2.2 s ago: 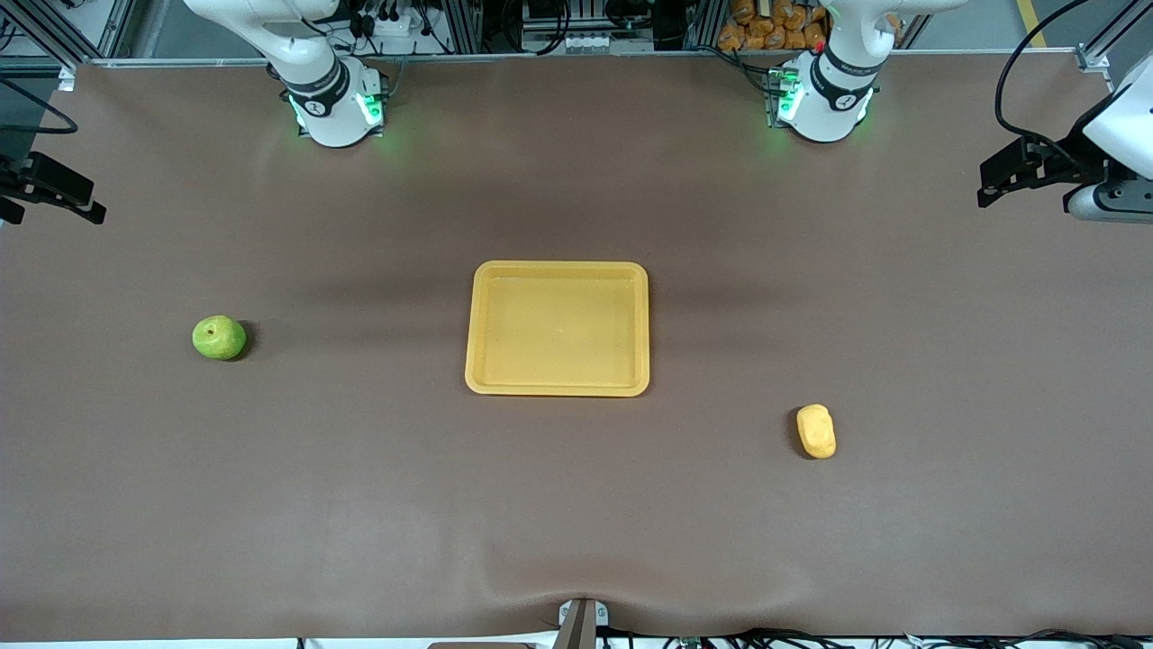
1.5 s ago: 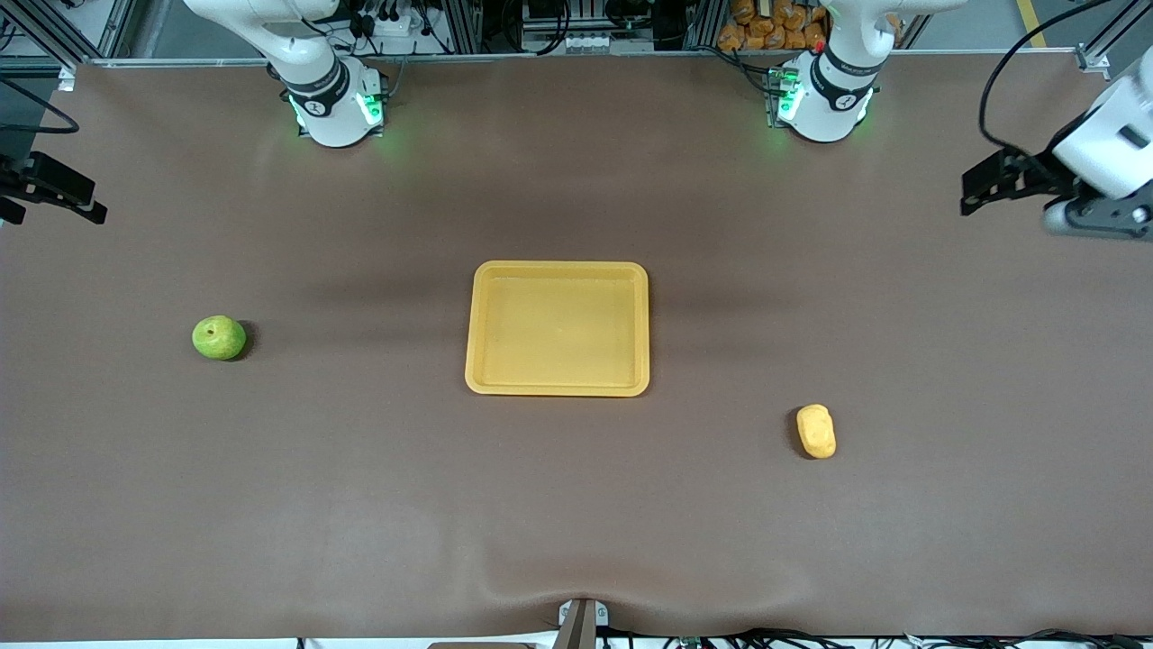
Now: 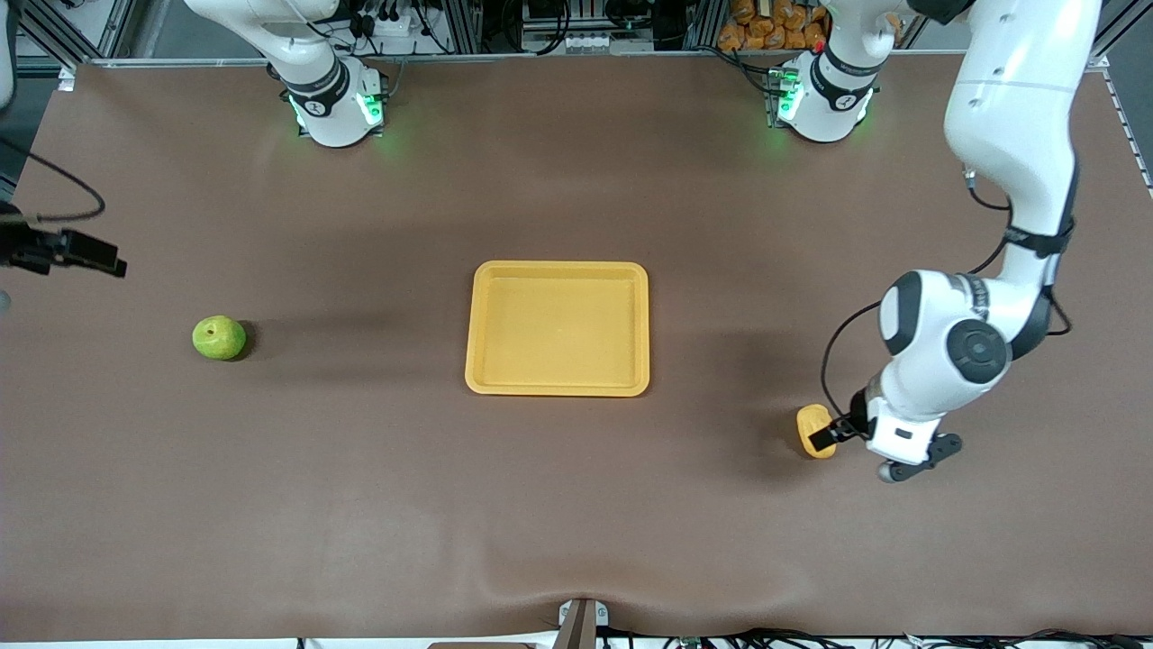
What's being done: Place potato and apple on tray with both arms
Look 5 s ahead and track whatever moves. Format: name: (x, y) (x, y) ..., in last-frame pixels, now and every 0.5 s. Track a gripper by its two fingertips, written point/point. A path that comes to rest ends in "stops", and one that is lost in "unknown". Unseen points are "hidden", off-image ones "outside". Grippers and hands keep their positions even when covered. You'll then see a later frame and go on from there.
green apple: (218, 337) (218, 337) (218, 337) (218, 337) (218, 337) (218, 337) (217, 337) (211, 336) (215, 339) (260, 337) (324, 332)
yellow potato: (816, 431) (816, 431) (813, 437) (771, 421) (695, 384) hidden hidden hidden (618, 337) stops
robot's left gripper: (819, 445)/(861, 424) (804, 436)/(847, 418) (801, 447)/(830, 436) (785, 456)/(814, 448) (660, 374)/(694, 375) (590, 320)/(621, 320) (600, 335)/(629, 335) (591, 343)/(634, 340) (650, 388)/(707, 376) (795, 438)/(855, 423) (871, 392)/(935, 384)
robot's right gripper: (53, 270)/(122, 273) (84, 312)/(145, 317) (104, 325)/(159, 333) (136, 340)/(187, 348) (160, 337)/(207, 345) (179, 333)/(223, 341) (193, 332)/(236, 339) (194, 332)/(233, 337) (179, 337)/(221, 338) (222, 335)/(265, 339) (304, 324)/(348, 334)

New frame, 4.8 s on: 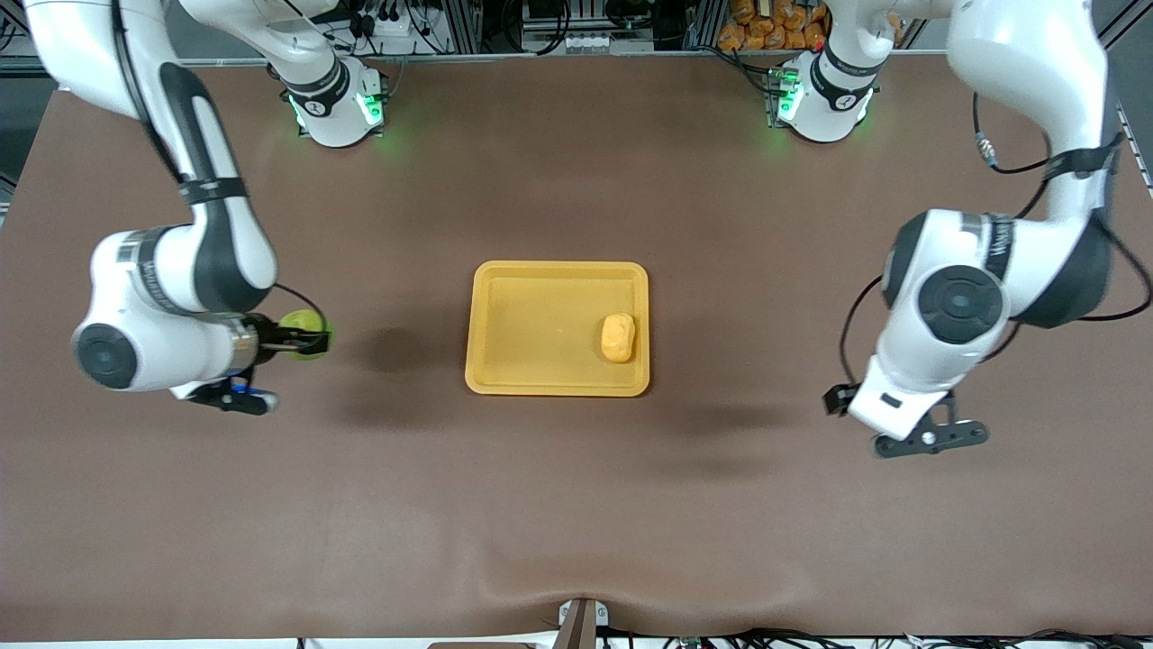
green apple: (305, 334) (362, 329) (406, 331) (448, 333) (481, 335) (494, 332) hidden hidden (495, 332) stops
robot's left gripper: (844, 416)/(907, 405) (897, 342)/(961, 335) (892, 302)/(958, 301) (918, 291)/(990, 298) (933, 265)/(1008, 271) (971, 250)/(1047, 253) (974, 222)/(1048, 227) (977, 236)/(1053, 241) stops
robot's right gripper: (279, 329)/(323, 337) (339, 320)/(382, 331) (393, 320)/(435, 335) (439, 324)/(479, 340) (462, 322)/(499, 340) (474, 318)/(511, 336) (475, 318)/(516, 338) (479, 321)/(524, 342) (453, 323)/(502, 347) (378, 332)/(430, 362) (267, 314)/(320, 348)

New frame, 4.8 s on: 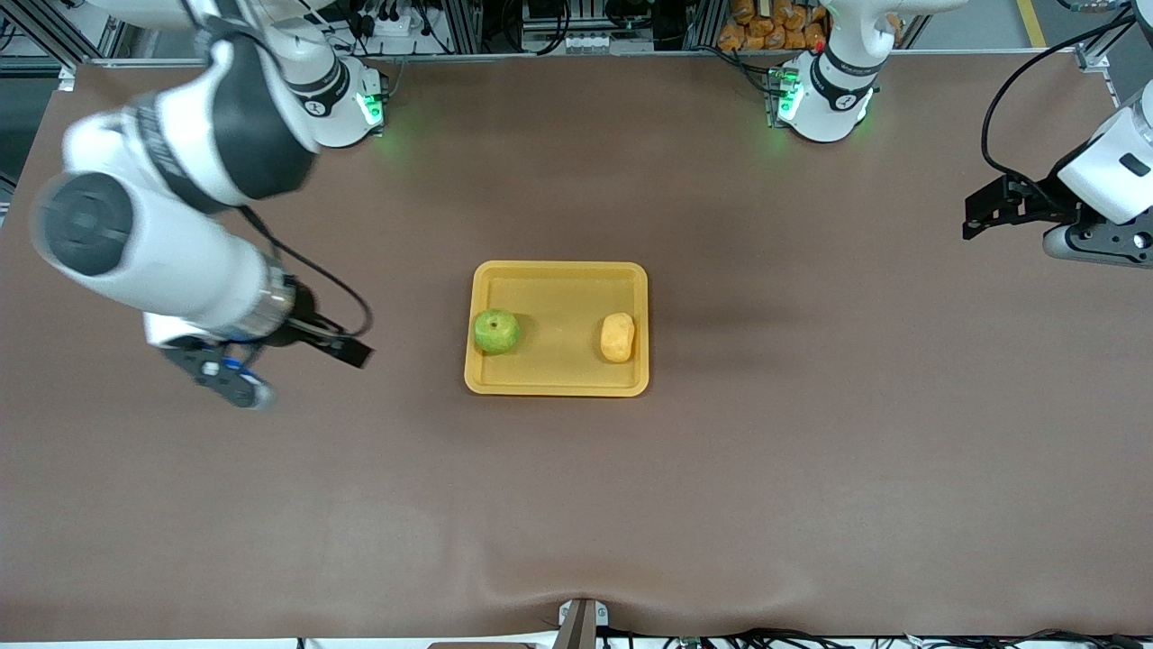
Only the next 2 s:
robot's right gripper: (313, 322)/(365, 355) (234, 301)/(287, 336) (149, 274)/(217, 296) (56, 228)/(137, 234) (24, 202)/(103, 199)

